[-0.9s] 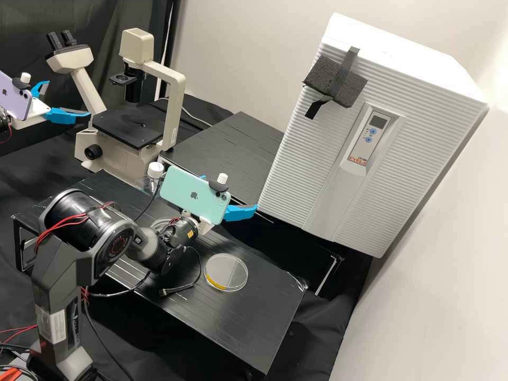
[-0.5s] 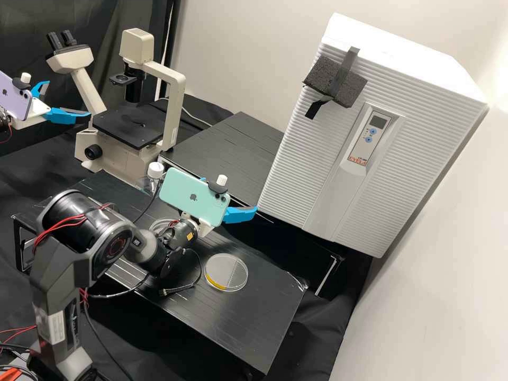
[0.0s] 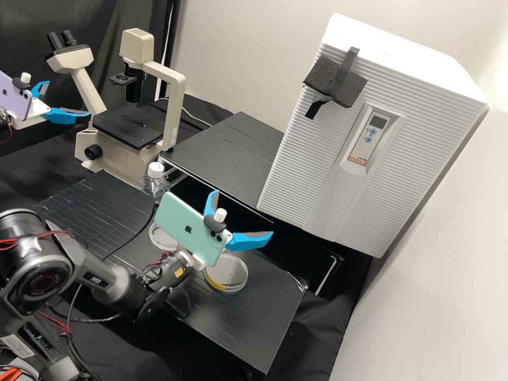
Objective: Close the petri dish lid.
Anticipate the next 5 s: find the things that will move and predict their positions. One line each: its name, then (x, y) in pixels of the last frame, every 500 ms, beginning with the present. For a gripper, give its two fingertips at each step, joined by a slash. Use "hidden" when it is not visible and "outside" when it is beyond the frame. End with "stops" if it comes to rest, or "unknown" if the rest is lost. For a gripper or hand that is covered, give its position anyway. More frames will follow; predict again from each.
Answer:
clear petri dish lid: (226, 272) (226, 272) (226, 272) (226, 272) (226, 272) (226, 272) (226, 272) (226, 272) (226, 270) (224, 265) (222, 258)
robot's right gripper: (266, 238)/(214, 196) (260, 272)/(211, 227) (255, 277)/(204, 233) (255, 282)/(203, 240) (255, 283)/(203, 241) (258, 283)/(206, 242) (255, 279)/(201, 240) (256, 287)/(203, 247) (246, 276)/(213, 251) (243, 272)/(209, 248) (243, 271)/(209, 246)

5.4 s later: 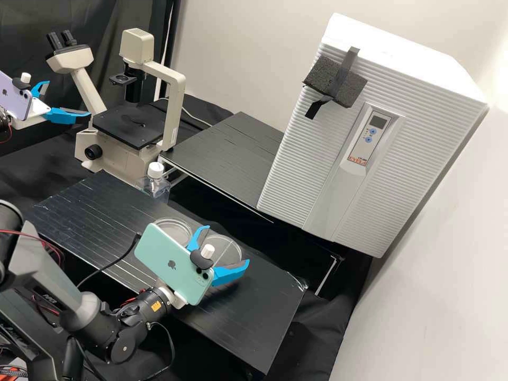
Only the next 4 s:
clear petri dish lid: (220, 253) (198, 240) (177, 227) (158, 222) (157, 221) (163, 221) (174, 222) (176, 228) (178, 233)
robot's right gripper: (242, 265)/(209, 235) (223, 238)/(184, 217) (200, 228)/(159, 215) (183, 222)/(140, 213) (182, 222)/(139, 213) (187, 220)/(144, 208) (198, 224)/(156, 210) (195, 229)/(154, 217) (212, 242)/(148, 220)

